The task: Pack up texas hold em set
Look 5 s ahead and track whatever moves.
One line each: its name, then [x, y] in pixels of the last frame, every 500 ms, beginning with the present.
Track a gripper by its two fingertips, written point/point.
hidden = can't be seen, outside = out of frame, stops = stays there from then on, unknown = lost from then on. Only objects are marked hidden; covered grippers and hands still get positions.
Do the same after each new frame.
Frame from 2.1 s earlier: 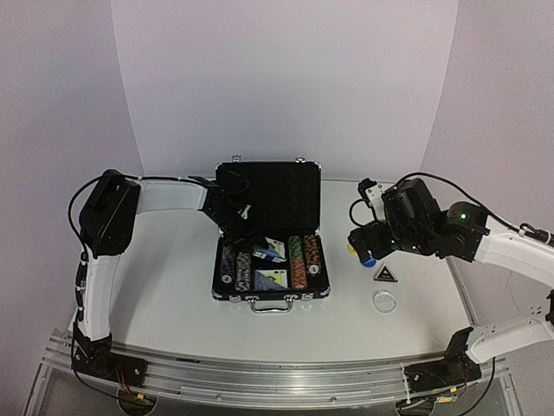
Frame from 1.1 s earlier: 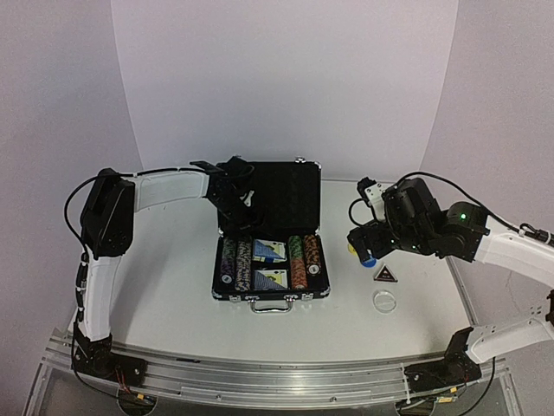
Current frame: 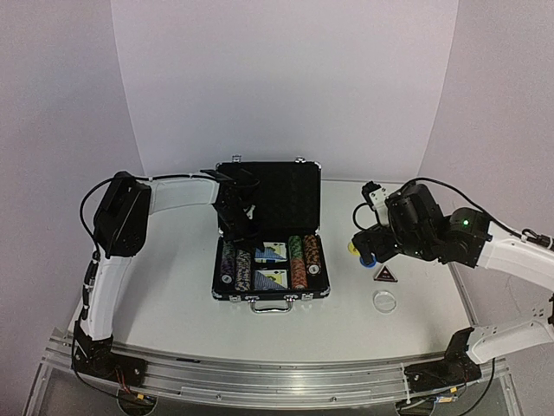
yellow big blind button: [356, 247] [356, 247] [356, 247] [356, 247] [356, 247] [356, 247] [356, 247] [356, 248] [357, 248] [354, 247] [332, 242]
robot's left gripper: [255, 253]/[264, 251] [255, 254]/[261, 254] [256, 252]/[262, 253] [258, 250]/[267, 251] [255, 195]/[290, 195] [191, 221]/[225, 214] [175, 236]/[207, 225] [175, 235]/[207, 224] [177, 238]/[208, 228] [178, 238]/[209, 227] [180, 234]/[211, 223]
robot's right gripper: [354, 240]/[387, 223] [356, 240]/[389, 223] [358, 241]/[392, 225] [360, 242]/[394, 227] [356, 238]/[391, 227] [357, 245]/[389, 243] [346, 246]/[372, 244] [349, 249]/[369, 246] [349, 249]/[363, 247] [349, 250]/[362, 248] [330, 240]/[344, 236]

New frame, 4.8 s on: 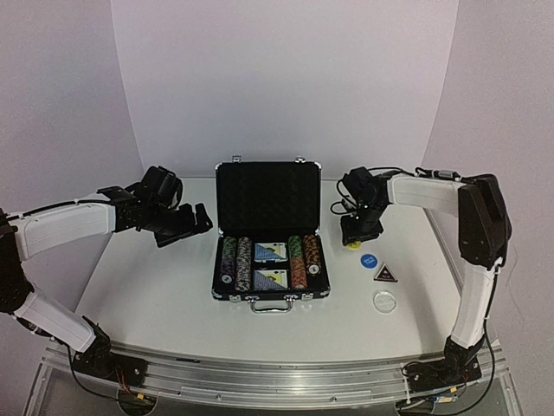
yellow big blind button: [353, 243] [289, 241] [268, 248] [264, 248] stops
blue small blind button: [369, 261] [369, 261] [369, 261] [369, 261] [369, 261] [369, 261] [369, 261] [369, 261] [369, 261] [358, 250] [302, 241]
robot's right gripper: [345, 243]/[359, 241] [283, 238]/[297, 233] [261, 251]/[274, 246] [254, 252]/[275, 242] [267, 228]/[298, 216] [354, 250]/[385, 247] [356, 258]/[380, 257] [359, 261]/[379, 260] [363, 261]/[377, 260] [362, 253]/[376, 252] [291, 236]/[305, 232]

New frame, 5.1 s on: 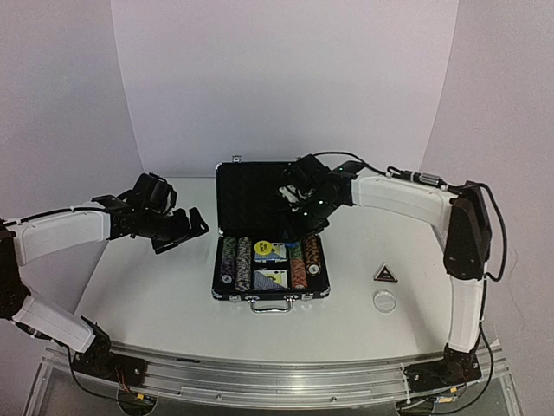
blue small blind button: [291, 240] [278, 251] stops
triangular all-in marker: [385, 275] [385, 275] [385, 275] [385, 275] [385, 275] [385, 275] [385, 275] [385, 275] [384, 273] [384, 272] [351, 249]
robot's left gripper: [178, 242]/[207, 229] [176, 247]/[205, 234] [174, 245]/[203, 232] [174, 245]/[203, 232] [174, 244]/[203, 231] [179, 247]/[208, 234] [186, 252]/[214, 240] stops
robot's right gripper: [284, 239]/[298, 234] [272, 252]/[284, 246] [273, 254]/[288, 244] [270, 251]/[291, 238] [331, 238]/[363, 232] [372, 260]/[403, 269] [373, 263]/[401, 277] [374, 268]/[398, 281] [377, 270]/[396, 281] [378, 270]/[395, 279] [361, 248]/[379, 257]

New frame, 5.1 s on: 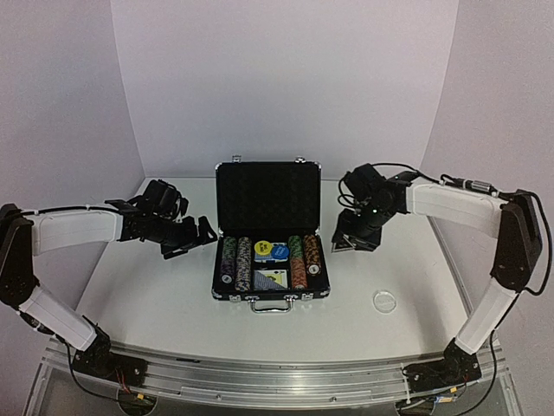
triangular all-in marker: [343, 244] [273, 268] [268, 271] [266, 273] [263, 275] stops
robot's right gripper: [335, 240]/[355, 248] [265, 267]/[285, 268] [261, 272]/[281, 271] [259, 274]/[280, 273] [254, 274]/[279, 273] [251, 277]/[276, 275] [273, 256]/[310, 253] [378, 279]/[412, 287] [370, 295]/[402, 302] [372, 299]/[395, 304] [374, 299]/[394, 303]

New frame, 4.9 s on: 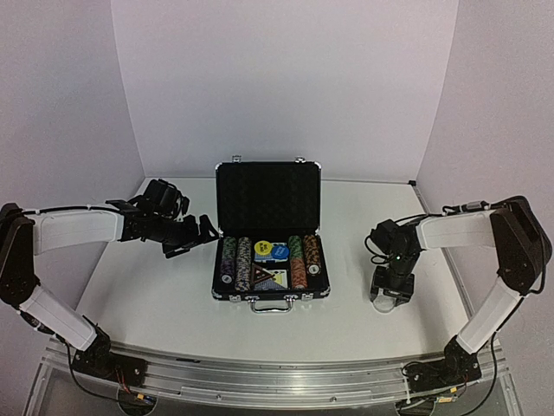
clear round dealer button: [384, 302] [351, 260] [295, 252] [276, 261] [274, 262] [274, 262] [274, 262] [274, 262] [274, 262] [274, 262] hidden
black poker case: [270, 232] [270, 232] [270, 232] [270, 232] [270, 232] [270, 232] [270, 232] [270, 232] [270, 232] [270, 246] [269, 264]
robot's left gripper: [189, 248]/[217, 236] [188, 248]/[216, 236] [182, 243]/[211, 231] [180, 245]/[209, 233] [178, 248]/[206, 236] [178, 248]/[206, 236] [176, 225]/[202, 209] [188, 201]/[204, 180] [220, 203]/[235, 186] [224, 223]/[239, 208] [210, 249]/[229, 237]
robot's right gripper: [374, 299]/[393, 304] [337, 252]/[357, 255] [268, 253]/[287, 251] [266, 262]/[285, 258] [264, 263]/[285, 259] [261, 258]/[288, 252] [293, 208]/[325, 209] [335, 174]/[356, 191] [331, 174]/[343, 193] [305, 200]/[319, 217] [310, 238]/[328, 250]

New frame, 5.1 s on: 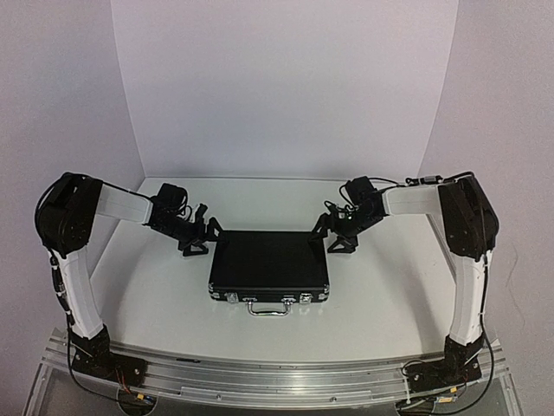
robot's left gripper: [207, 250]/[227, 239] [193, 238]/[219, 227] [195, 291]/[225, 281] [196, 297]/[228, 287] [198, 304]/[227, 294] [201, 307]/[226, 299] [200, 310]/[224, 303] [200, 312]/[226, 304] [195, 299]/[220, 288] [198, 306]/[224, 296] [207, 301]/[230, 290]
robot's right gripper: [310, 239]/[329, 251] [318, 242]/[340, 250] [318, 296]/[343, 299] [314, 296]/[339, 301] [311, 301]/[336, 306] [309, 303]/[334, 307] [312, 306]/[335, 305] [319, 292]/[343, 292] [318, 282]/[342, 283] stops

